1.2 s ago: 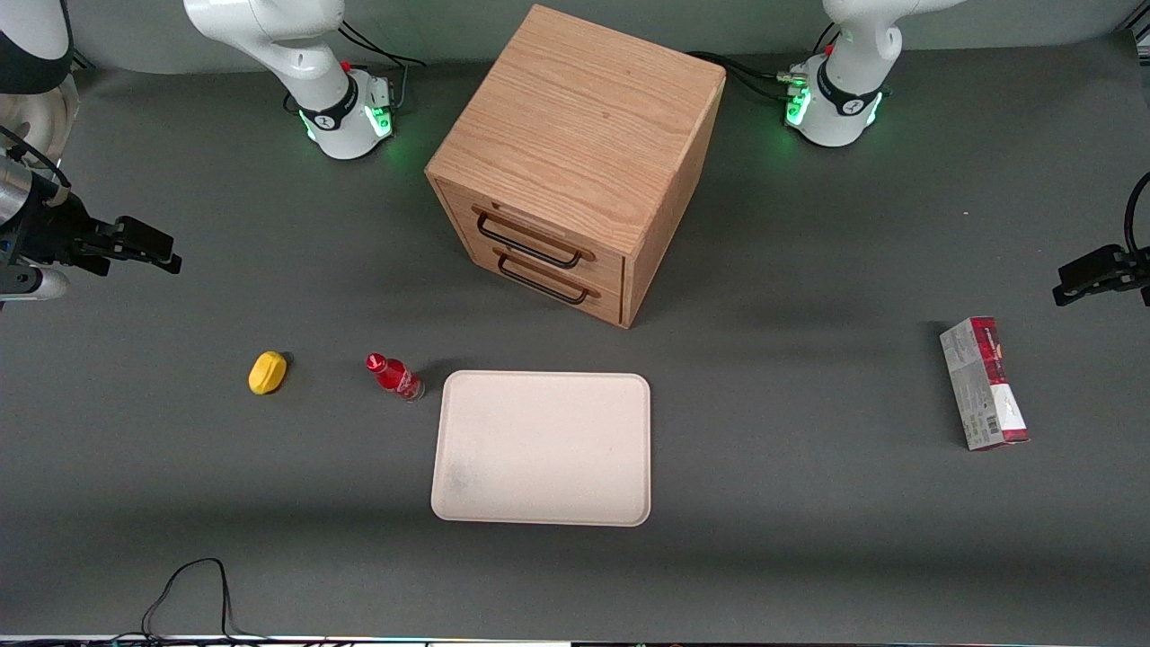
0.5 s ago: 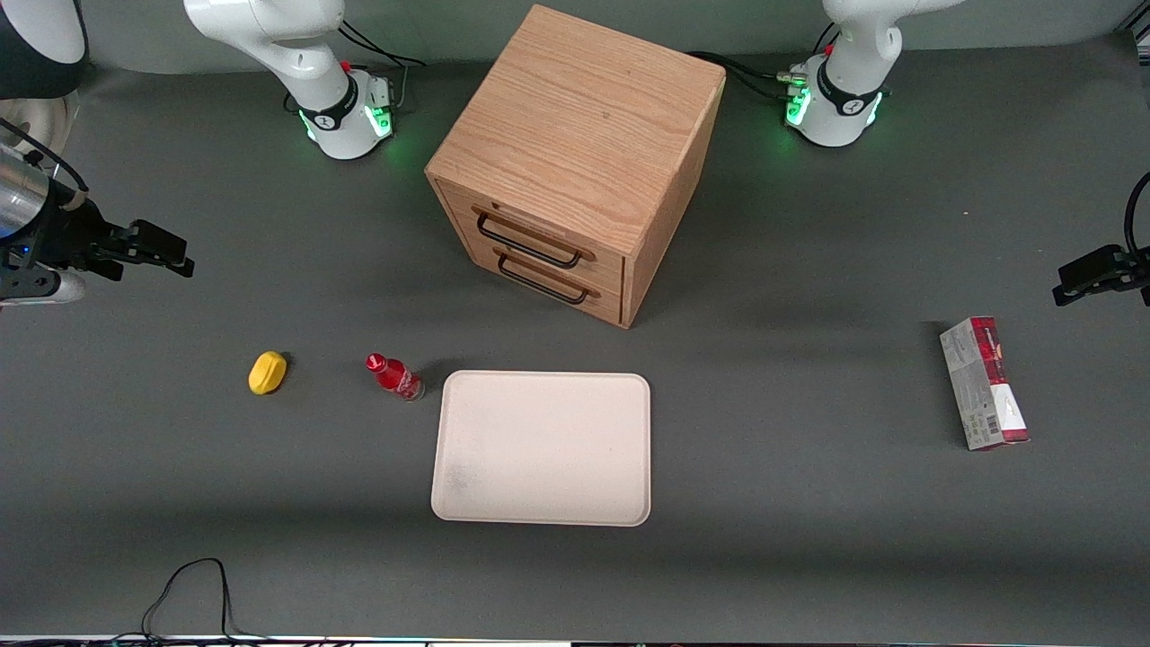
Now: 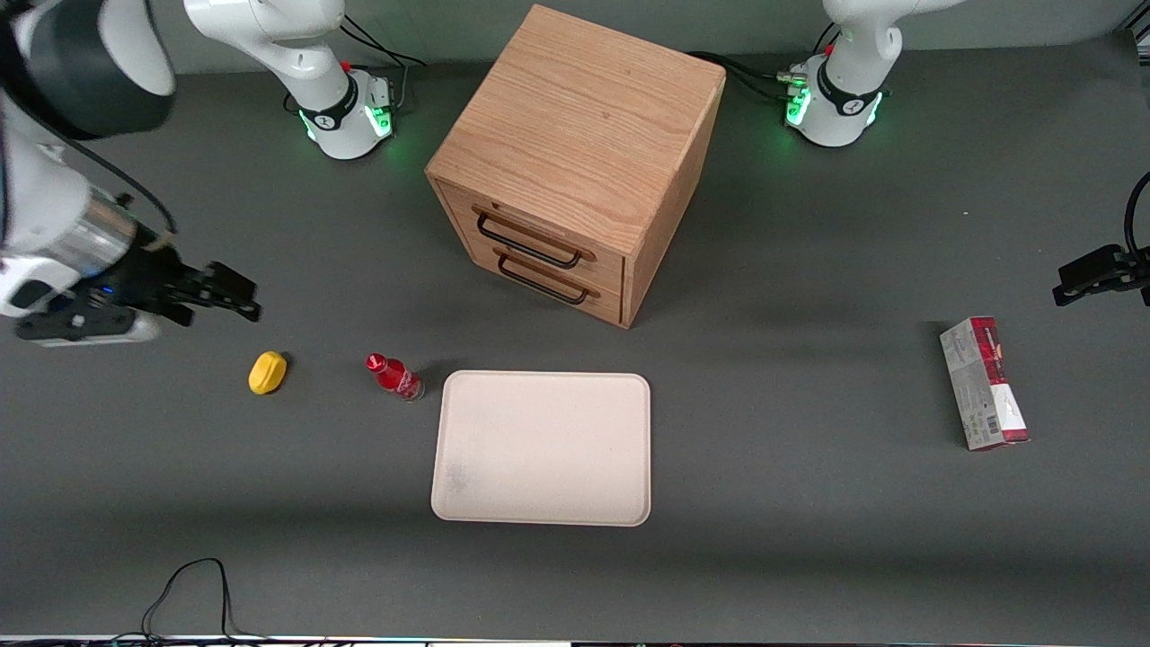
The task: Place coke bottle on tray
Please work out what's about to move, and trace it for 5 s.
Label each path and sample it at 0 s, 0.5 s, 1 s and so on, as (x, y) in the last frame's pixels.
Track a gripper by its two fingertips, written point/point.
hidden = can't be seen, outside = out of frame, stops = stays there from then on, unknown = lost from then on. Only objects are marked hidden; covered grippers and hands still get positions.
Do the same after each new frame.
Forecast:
red coke bottle: (395, 377) (395, 377) (395, 377) (395, 377) (395, 377) (393, 382) (380, 397) (358, 410) (432, 467) (444, 471) (456, 474)
gripper: (190, 319)/(253, 315) (298, 366)/(356, 358) (344, 382)/(398, 373) (360, 373)/(411, 364) (366, 373)/(398, 368) (372, 374)/(390, 372) (345, 383)/(365, 383) (323, 396)/(344, 398) (400, 455)/(420, 459) (423, 473)/(443, 475) (427, 471)/(456, 472)

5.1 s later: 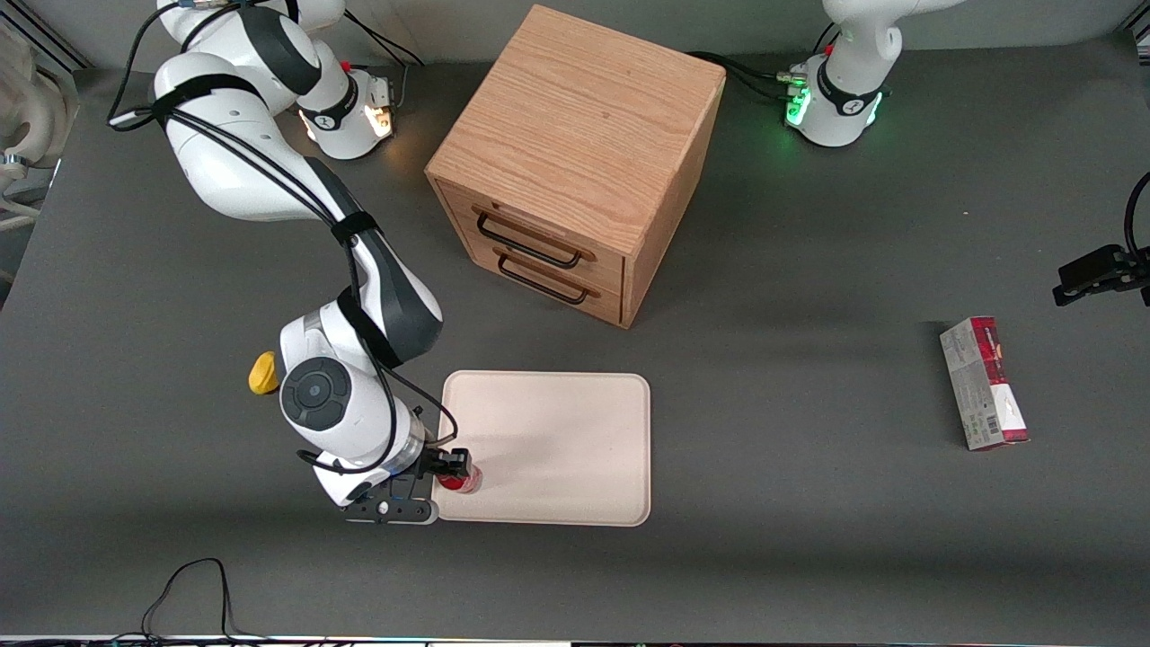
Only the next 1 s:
gripper: (425, 473)/(460, 475) (385, 469)/(442, 471) (246, 403)/(307, 400)

